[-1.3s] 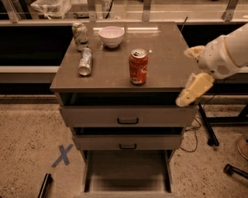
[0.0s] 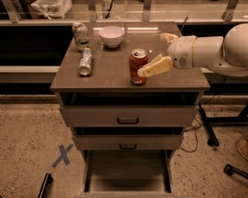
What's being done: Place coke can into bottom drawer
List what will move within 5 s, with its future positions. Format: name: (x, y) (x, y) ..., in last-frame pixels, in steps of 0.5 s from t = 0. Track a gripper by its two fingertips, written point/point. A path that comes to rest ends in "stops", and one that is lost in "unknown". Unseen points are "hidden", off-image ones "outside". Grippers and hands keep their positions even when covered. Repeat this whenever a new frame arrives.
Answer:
red coke can: (138, 67) (138, 67) (138, 67) (138, 67) (138, 67) (137, 68) (135, 68) (139, 61) (149, 56) (171, 77) (173, 91)
robot gripper: (139, 73)/(161, 36) (132, 76)/(156, 42) (129, 77)/(155, 44) (129, 69)/(146, 48) (129, 65)/(141, 50) (128, 64)/(140, 51) (127, 65)/(139, 51) (132, 58)/(141, 42) (144, 54)/(151, 32) (164, 76)/(171, 54) (165, 91)/(171, 70)

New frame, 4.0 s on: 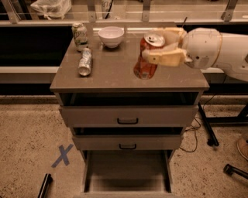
red coke can: (149, 56) (171, 77) (173, 91) (166, 106) (161, 129) (155, 144) (149, 159) (147, 168) (145, 169) (140, 171) (136, 173)
robot gripper: (144, 54)/(151, 32) (164, 76)/(171, 54) (165, 91)/(171, 70) (158, 107)/(165, 87) (154, 131)/(161, 112) (149, 147)/(155, 128) (144, 162)/(148, 144) (143, 172)/(145, 154) (140, 173)/(143, 156) (136, 174)/(139, 158) (131, 177)/(135, 161)

